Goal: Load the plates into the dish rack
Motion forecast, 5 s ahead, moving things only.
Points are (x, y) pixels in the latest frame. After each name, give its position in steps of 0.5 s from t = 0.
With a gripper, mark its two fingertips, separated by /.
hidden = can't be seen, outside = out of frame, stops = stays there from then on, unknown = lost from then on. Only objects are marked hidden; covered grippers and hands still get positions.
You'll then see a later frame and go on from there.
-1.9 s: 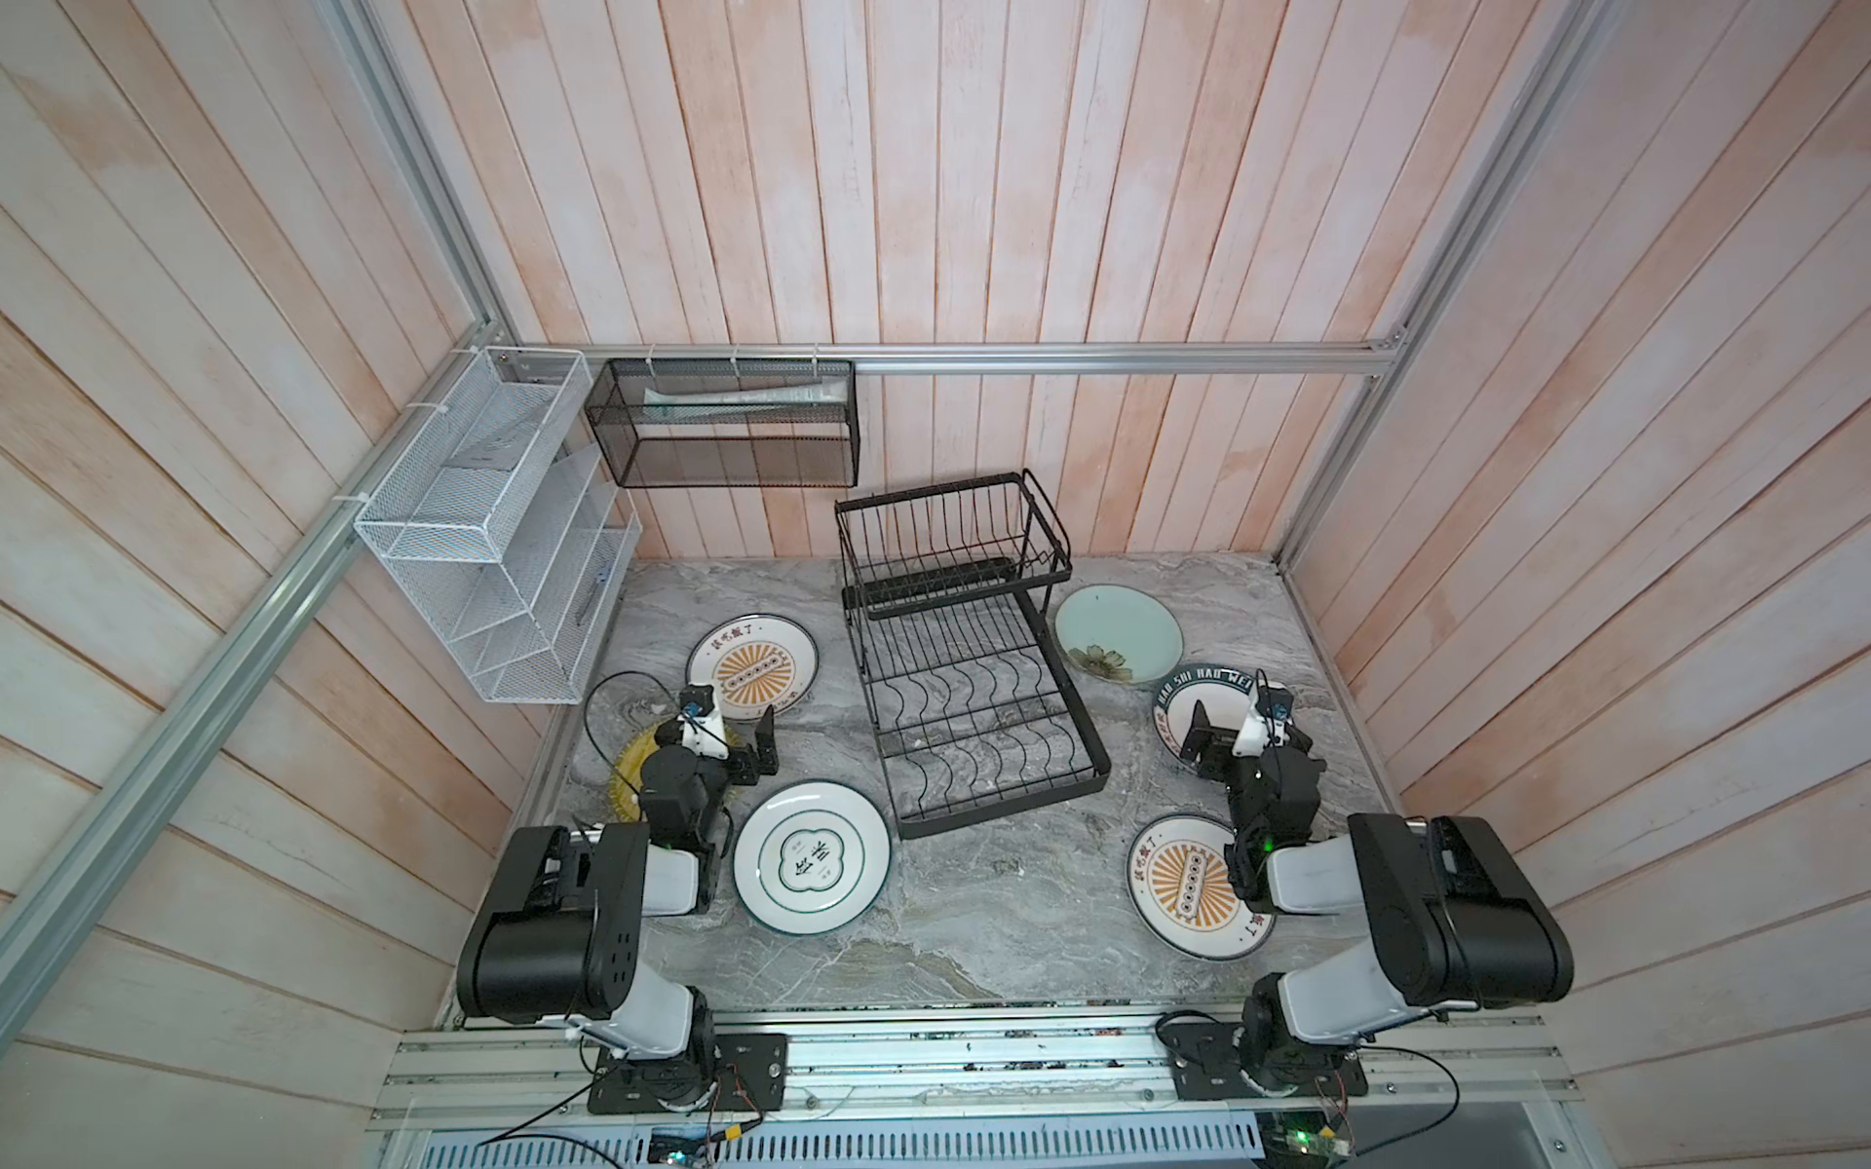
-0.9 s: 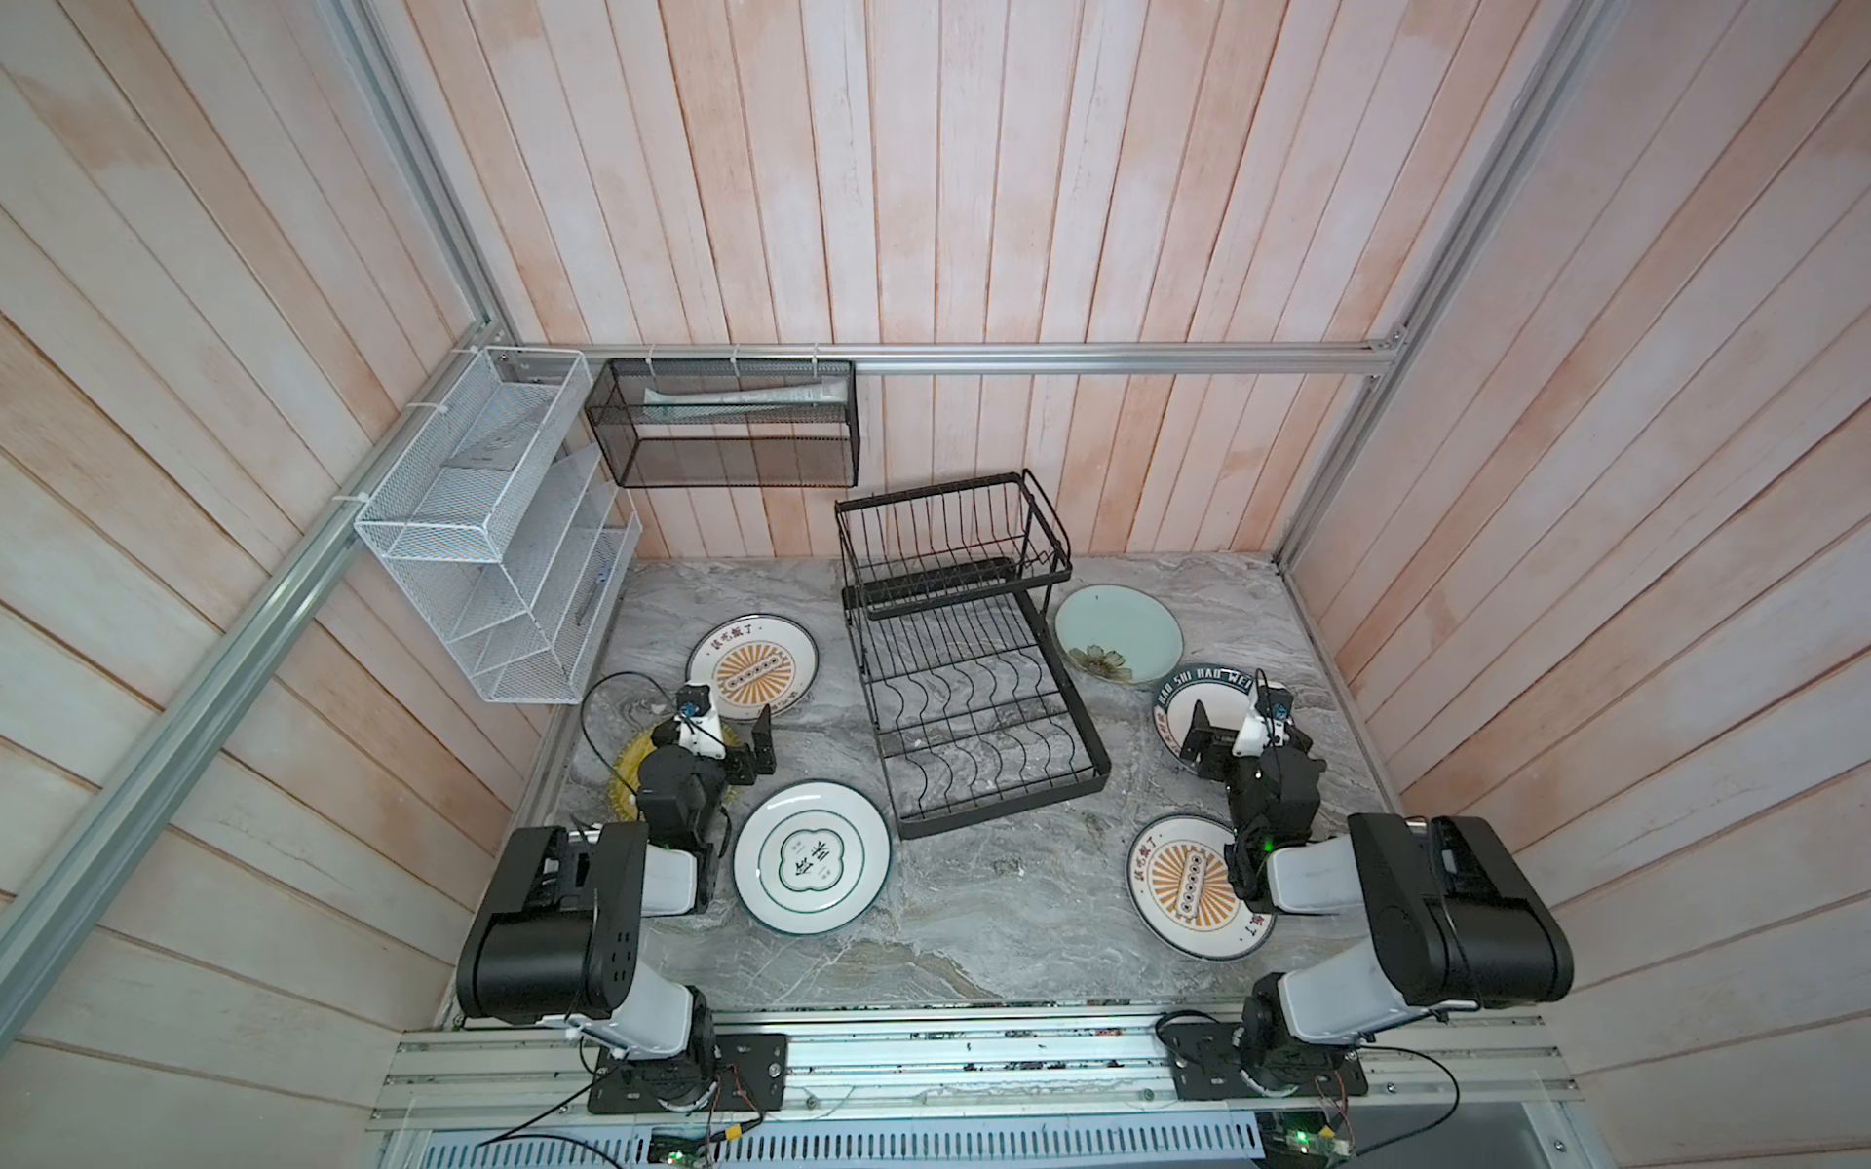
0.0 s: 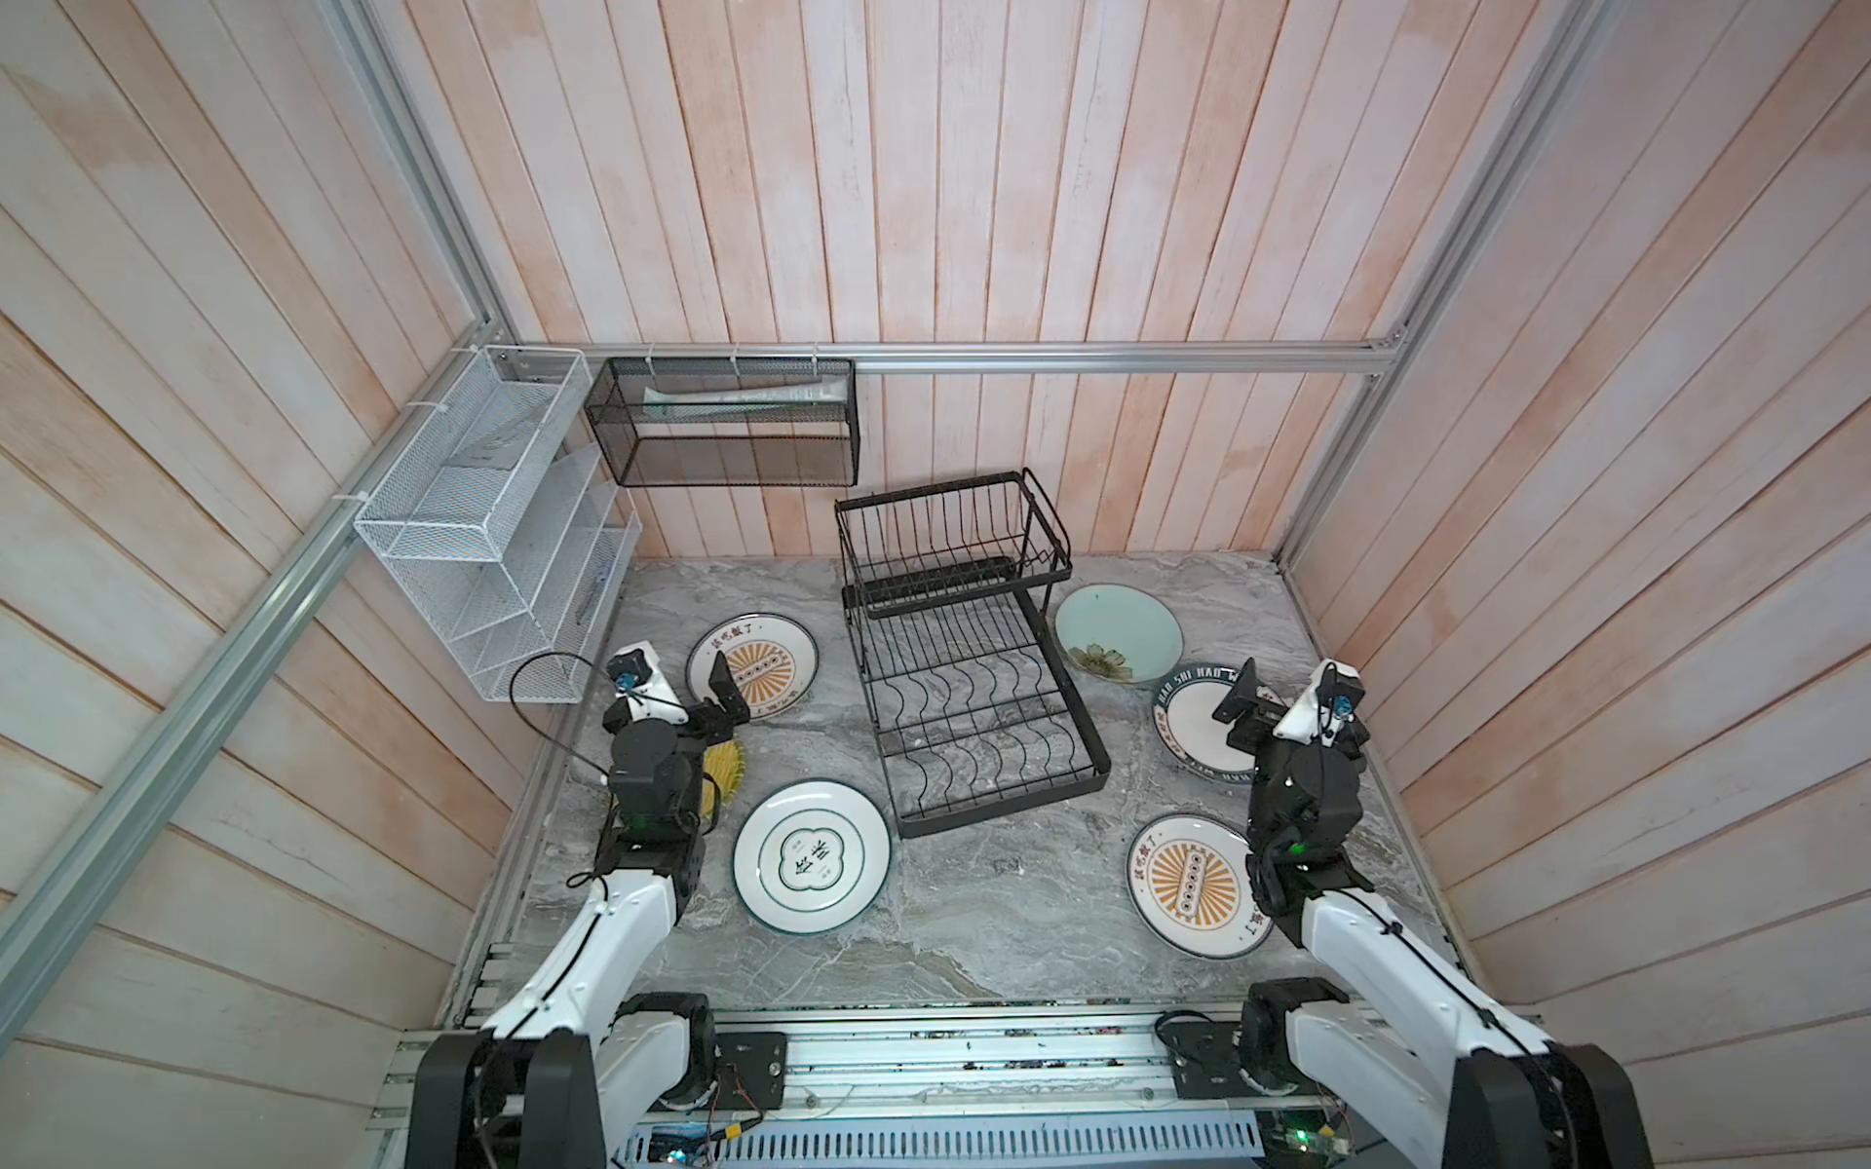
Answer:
robot's left gripper: (647, 679)/(721, 657) (667, 621)/(734, 593) (752, 635)/(806, 612) (880, 636)/(939, 636) (923, 674)/(976, 679) (965, 681)/(1027, 691) (962, 680)/(1027, 695) (953, 690)/(1020, 704) (938, 694)/(1008, 705) stops
robot's right gripper: (1251, 662)/(1331, 691) (1245, 679)/(1322, 709) (1255, 673)/(1323, 704) (1271, 717)/(1312, 755) (1283, 746)/(1312, 787) (1267, 765)/(1286, 801) (1266, 764)/(1282, 797) (1265, 763)/(1281, 794) (1268, 758)/(1278, 783) (1264, 753)/(1271, 769) (1265, 759)/(1267, 765)

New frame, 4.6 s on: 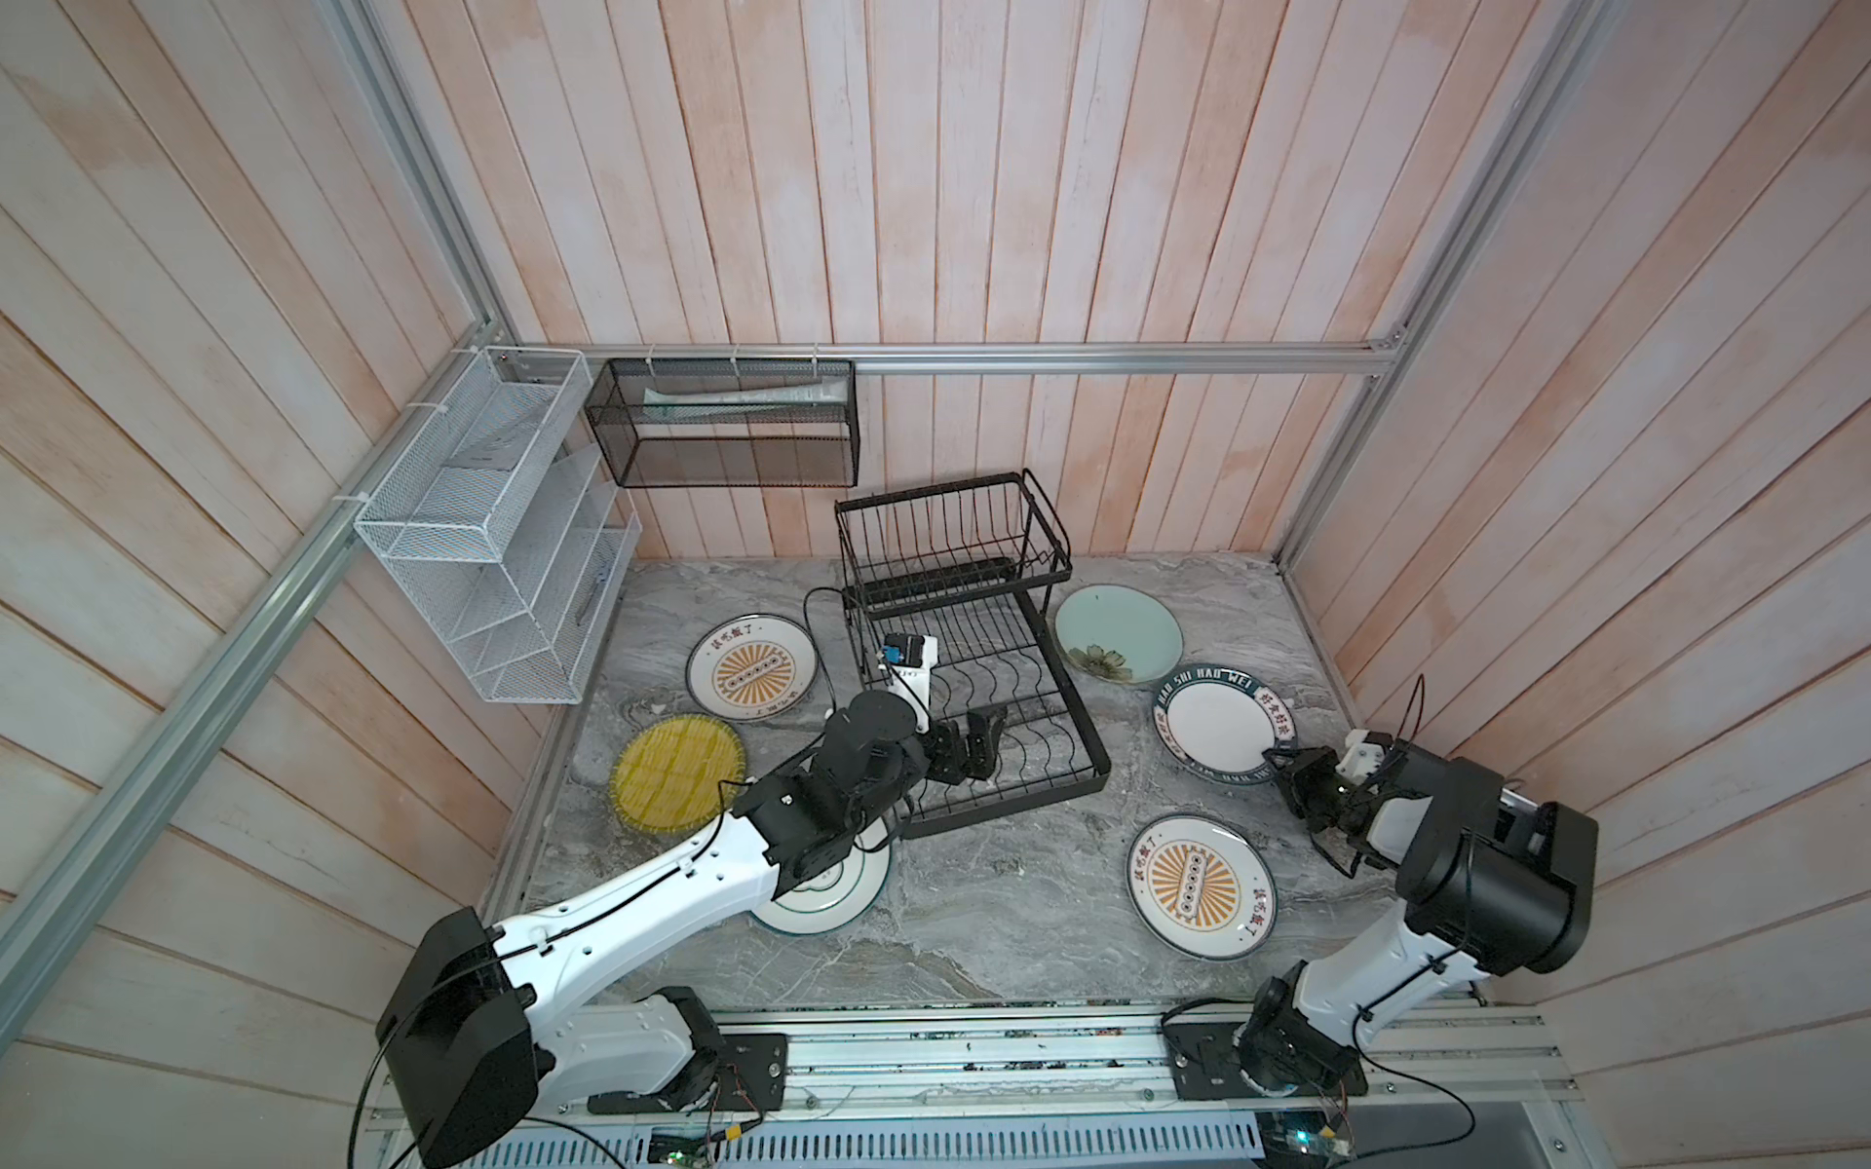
white plate with dark green lettered rim: (1222, 722) (1222, 722) (1224, 718) (1249, 701) (1215, 691) (1142, 694) (1062, 711) (1030, 722) (1022, 727) stops
robot's left gripper: (932, 698)/(1004, 710) (935, 695)/(1006, 706) (936, 695)/(1008, 705) (934, 698)/(1006, 706) (928, 681)/(1001, 689) (911, 701)/(980, 703) (899, 721)/(959, 723) (922, 737)/(965, 737) (938, 733)/(961, 733) (947, 725)/(960, 725) (950, 721)/(953, 721)
robot's right gripper: (1265, 754)/(1270, 768) (1265, 760)/(1267, 764) (1270, 757)/(1271, 760) (1303, 732)/(1304, 735) (1290, 715)/(1291, 717) (1199, 714)/(1200, 716) (1119, 716)/(1120, 717) (1078, 732)/(1080, 733) stops

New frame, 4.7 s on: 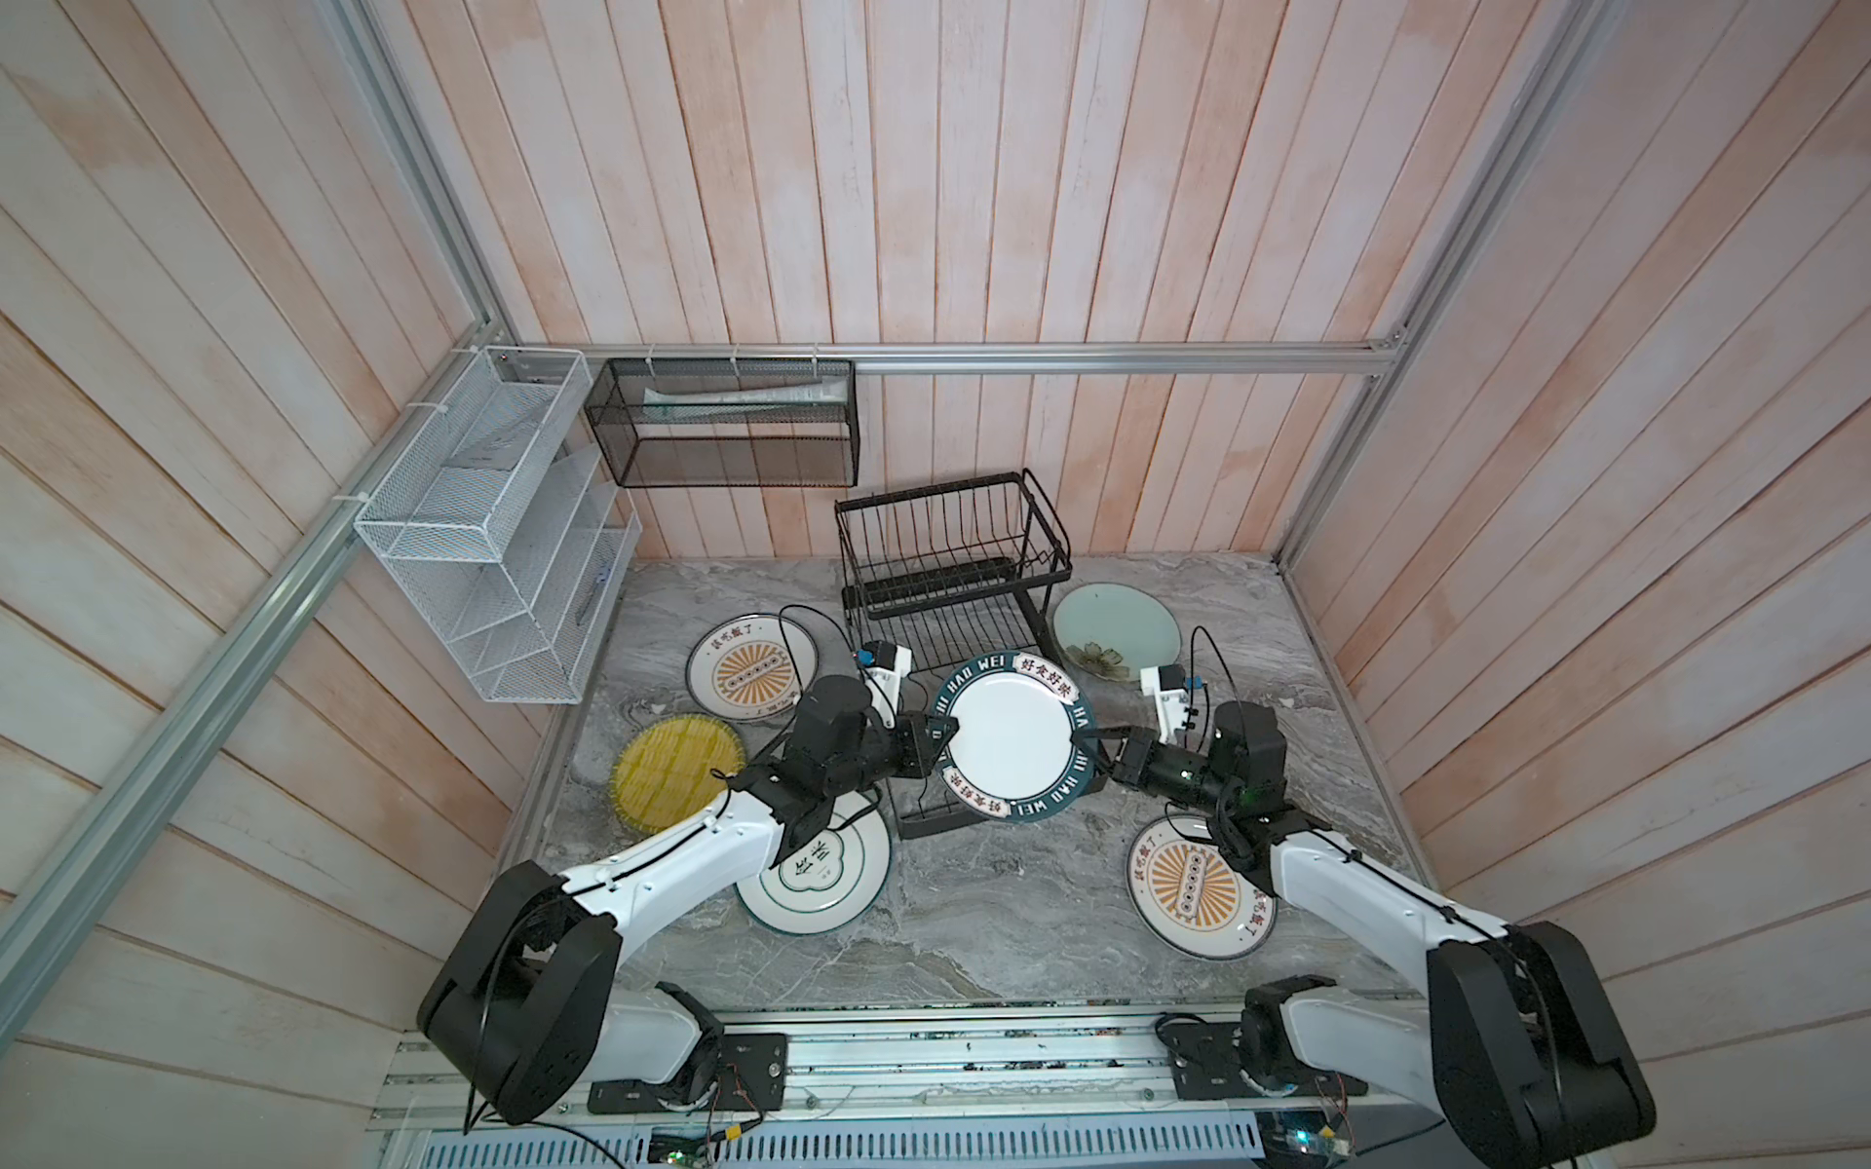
white plate with dark green lettered rim: (1011, 734) (1011, 731) (1005, 721) (998, 711) (1002, 720) (1028, 633) (1062, 528) (1057, 475) (1040, 440) (1025, 440) (1025, 456)
robot's left gripper: (949, 725)/(958, 725) (951, 718)/(953, 718) (945, 708)/(947, 708) (933, 703)/(935, 703) (920, 707)/(942, 705) (913, 708)/(941, 711) (896, 718)/(925, 723) (893, 722)/(922, 727) (891, 729)/(921, 733) (883, 730)/(915, 734) (872, 730)/(905, 735)
robot's right gripper: (1073, 736)/(1074, 737) (1073, 734)/(1074, 735) (1059, 722)/(1064, 724) (1049, 712)/(1050, 713) (1048, 722)/(1049, 723) (1084, 652)/(1086, 652) (1121, 542)/(1123, 543) (1108, 468)/(1112, 469) (1082, 446)/(1086, 447) (1056, 440)/(1060, 440) (1052, 450)/(1056, 449)

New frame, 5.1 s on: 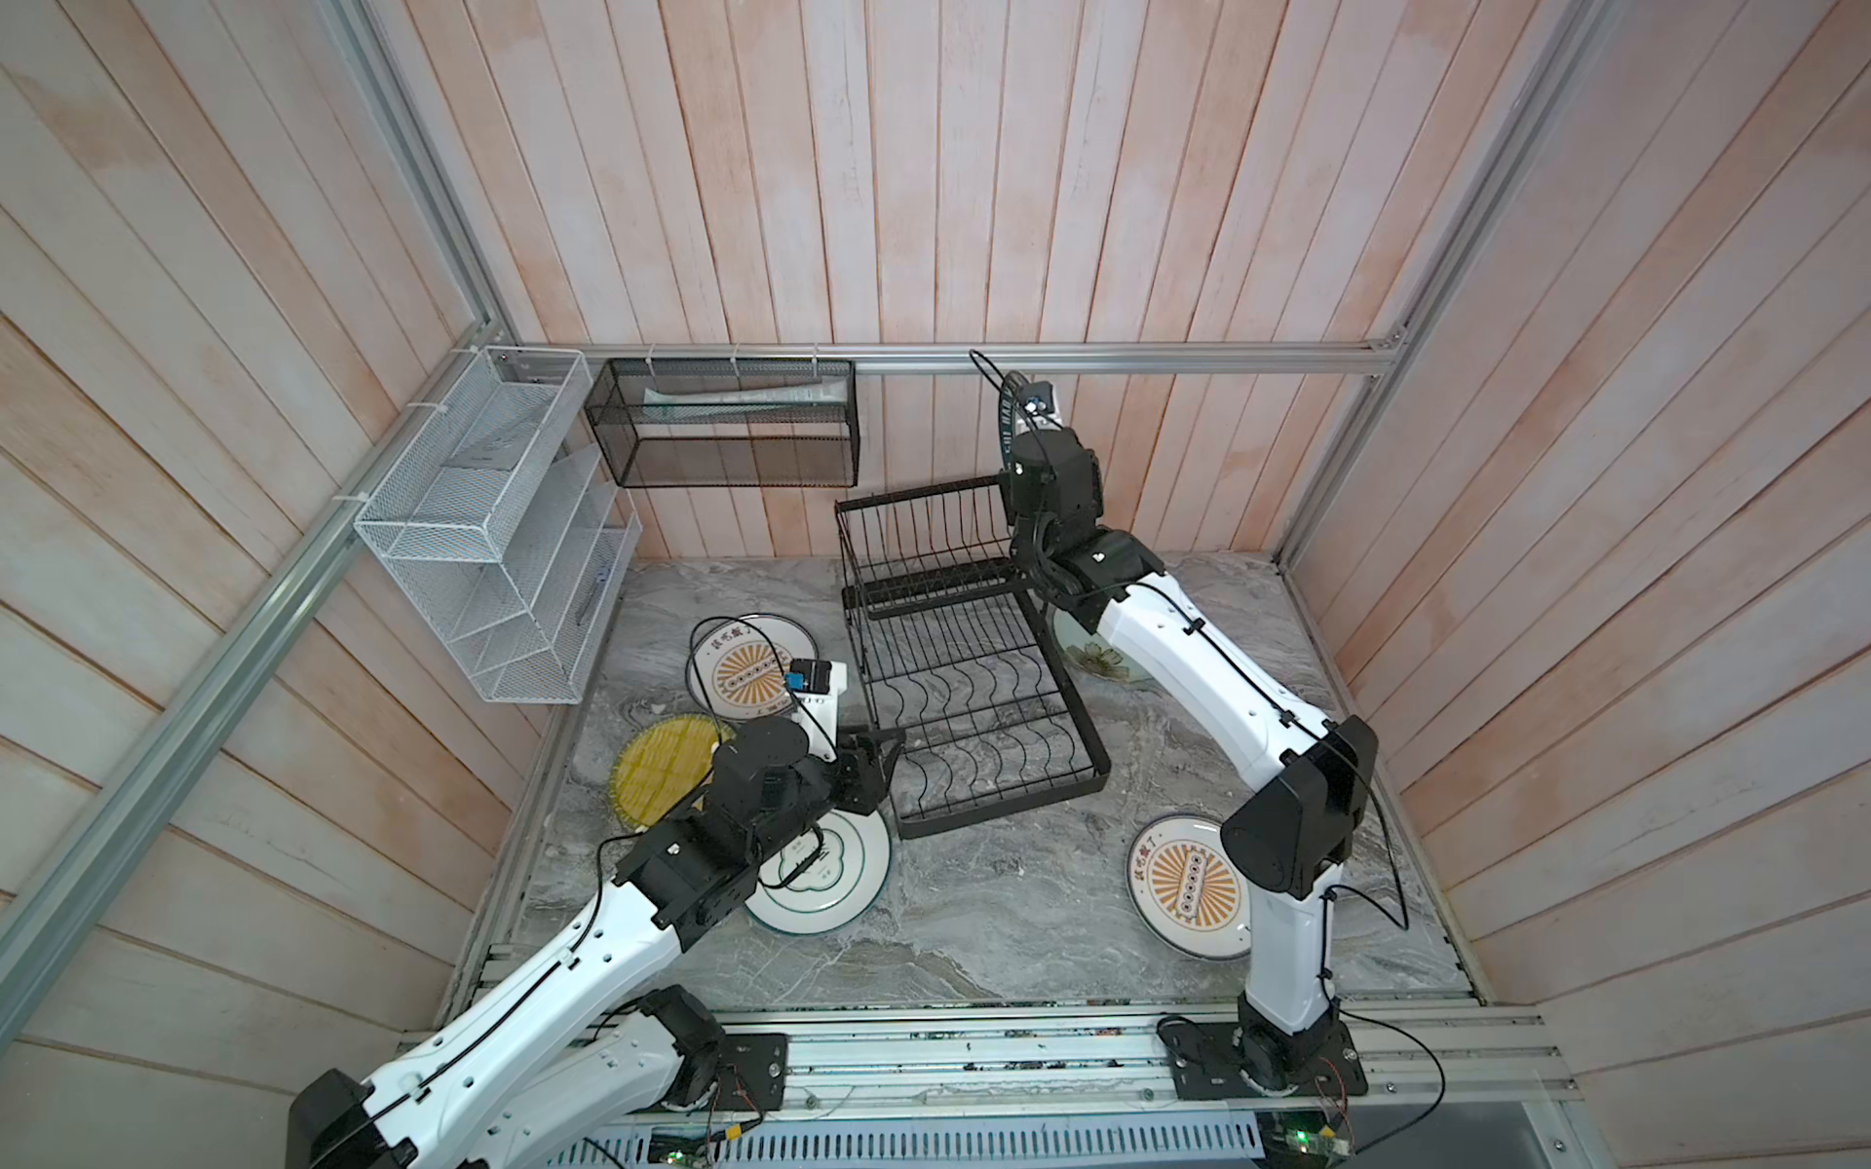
robot's right gripper: (1053, 450)/(1057, 449) (1055, 450)/(1059, 449) (1052, 456)/(1056, 456) (1047, 469)/(1051, 468) (1045, 470)/(1049, 469) (1044, 471)/(1048, 470) (1046, 482)/(1050, 481) (1039, 485)/(1059, 481) (1045, 464)/(1100, 458) (1073, 464)/(1136, 461) (1149, 497)/(1214, 500)

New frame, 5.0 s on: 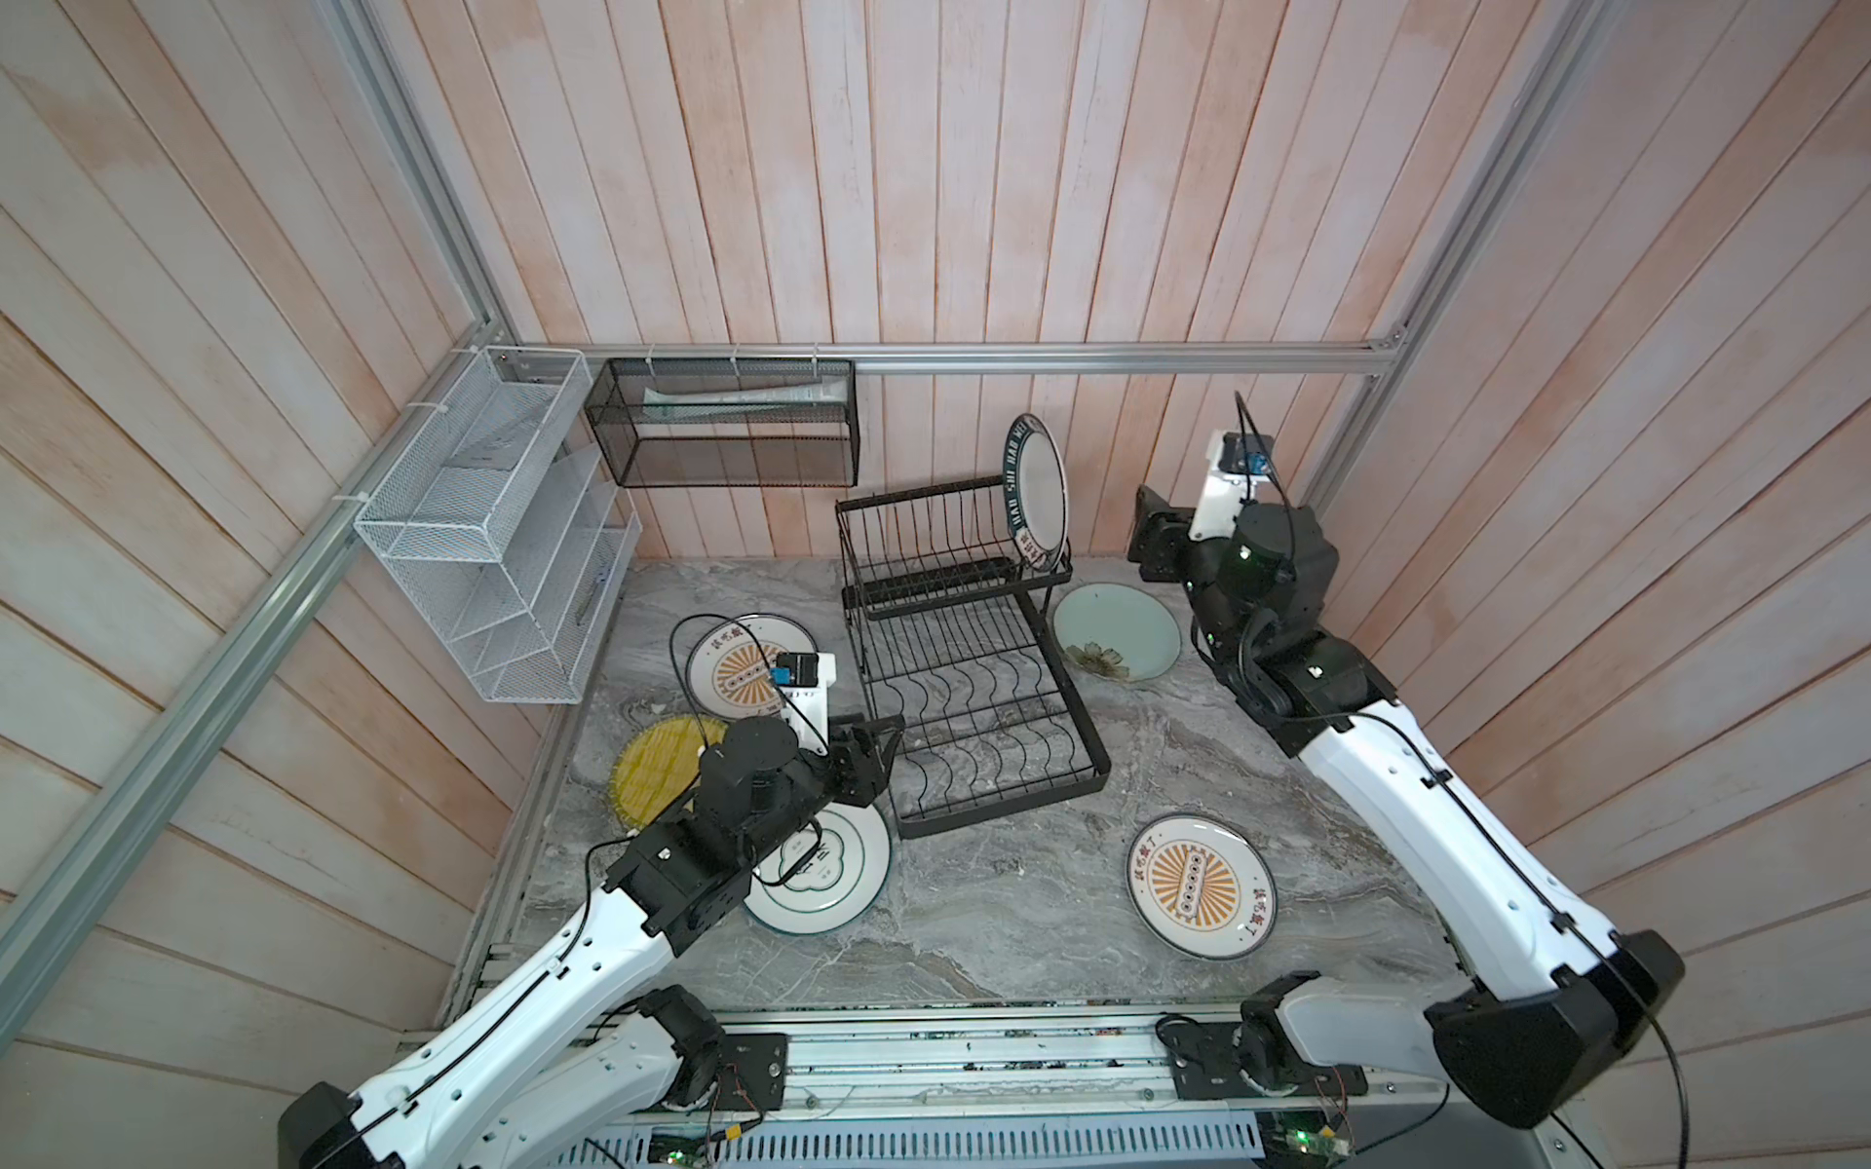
robot's left gripper: (867, 719)/(904, 723) (906, 759)/(941, 759) (944, 777)/(979, 782) (968, 786)/(1003, 794) (1000, 806)/(1035, 820) (1021, 804)/(1055, 820) (1024, 800)/(1058, 816) (1024, 799)/(1059, 815) (1018, 796)/(1053, 812) stops
robot's right gripper: (1140, 491)/(1205, 493) (1178, 602)/(1233, 613) (1190, 647)/(1236, 663) (1181, 683)/(1218, 703) (1187, 676)/(1218, 699) (1177, 665)/(1202, 688) (1170, 659)/(1190, 681) (1166, 655)/(1184, 677) (1158, 645)/(1175, 665) stops

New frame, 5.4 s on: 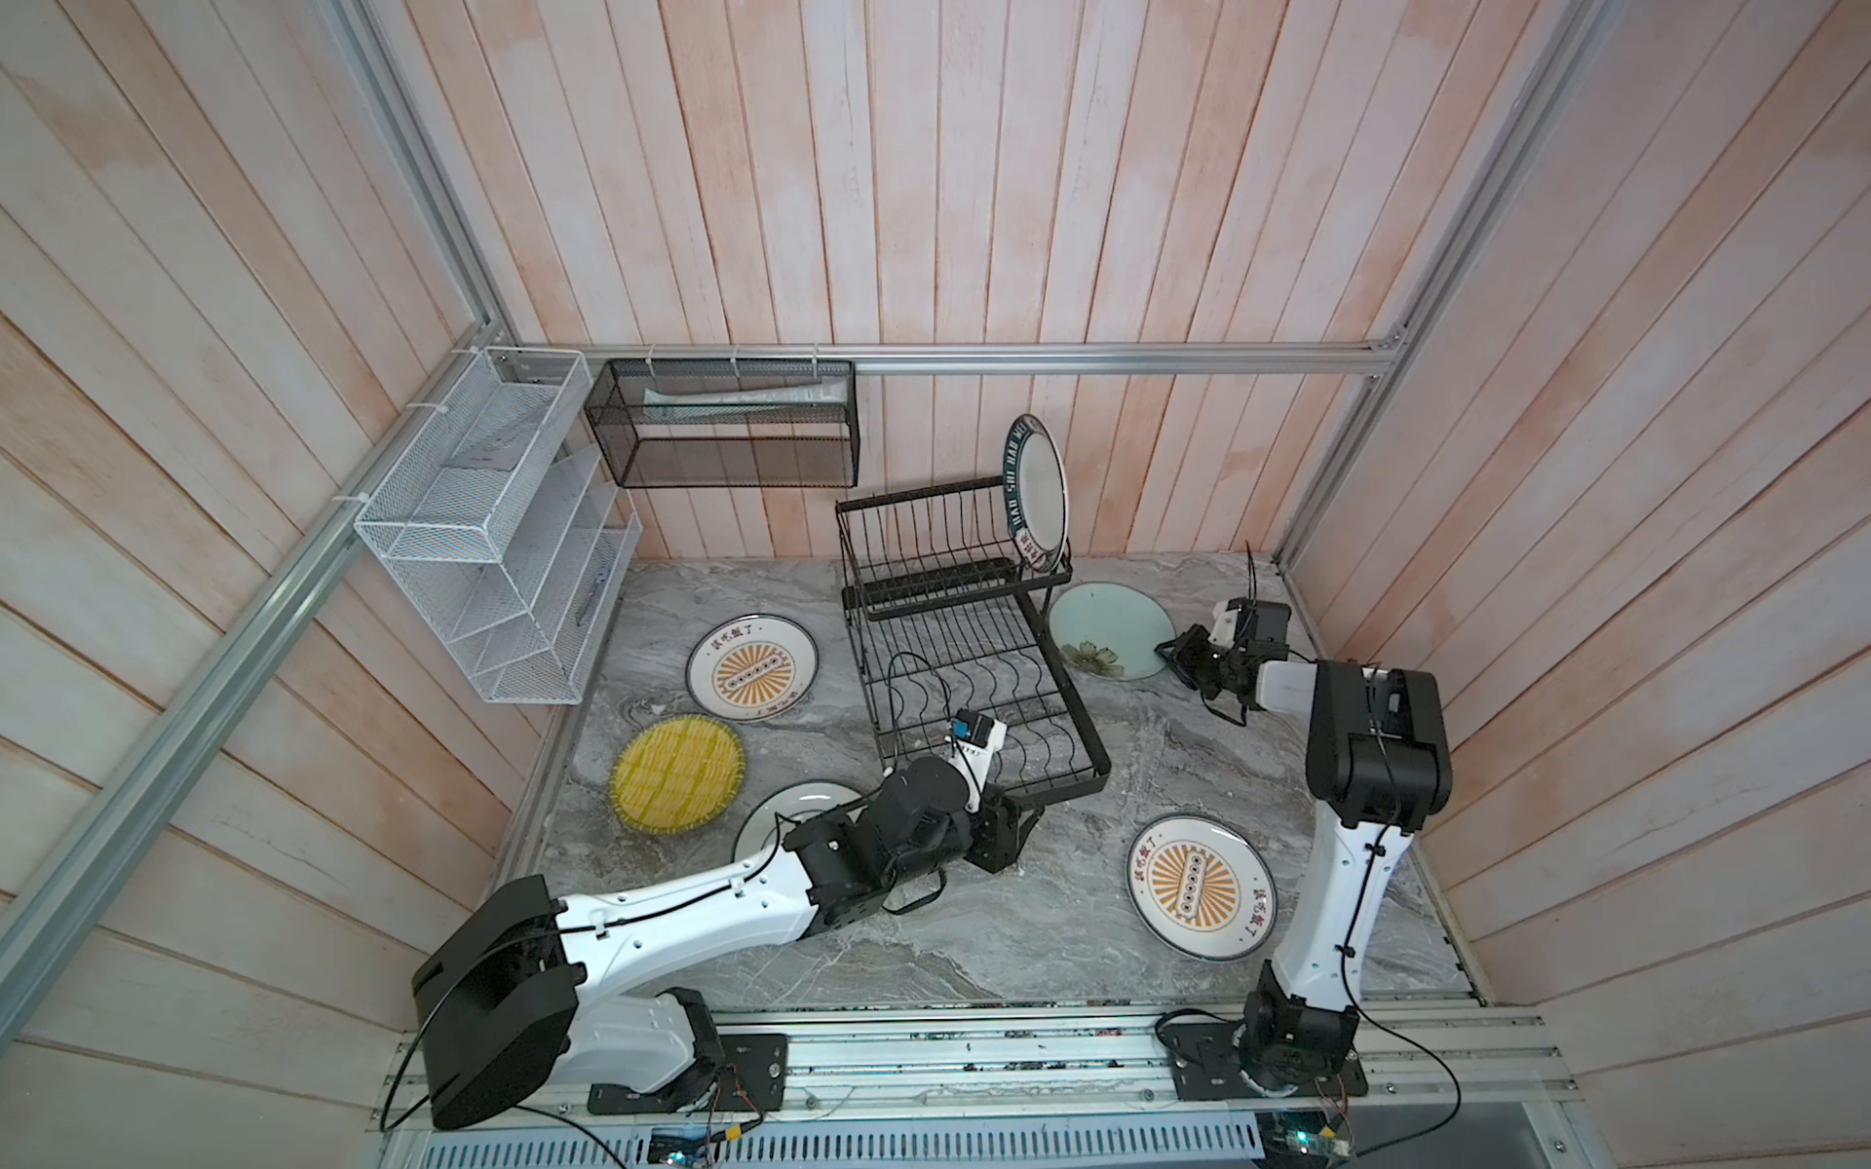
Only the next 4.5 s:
pale green flower plate: (1108, 631) (1107, 630) (1105, 628) (1128, 644) (1154, 646) (1161, 641) (1157, 647) (1152, 658) (1108, 687) (1064, 712)
robot's left gripper: (1006, 792)/(1042, 807) (1000, 792)/(1037, 807) (997, 794)/(1033, 809) (998, 793)/(1035, 808) (1011, 781)/(1048, 798) (981, 746)/(1022, 762) (967, 737)/(1007, 750) (968, 744)/(1007, 755) (971, 751)/(1008, 757) (956, 755)/(991, 756)
robot's right gripper: (1154, 648)/(1160, 655) (1152, 649)/(1155, 653) (1154, 647)/(1156, 649) (1177, 662)/(1178, 664) (1212, 667)/(1213, 669) (1217, 655)/(1218, 657) (1218, 656)/(1219, 658) (1213, 674)/(1214, 675) (1174, 694)/(1175, 695) (1133, 712)/(1135, 714)

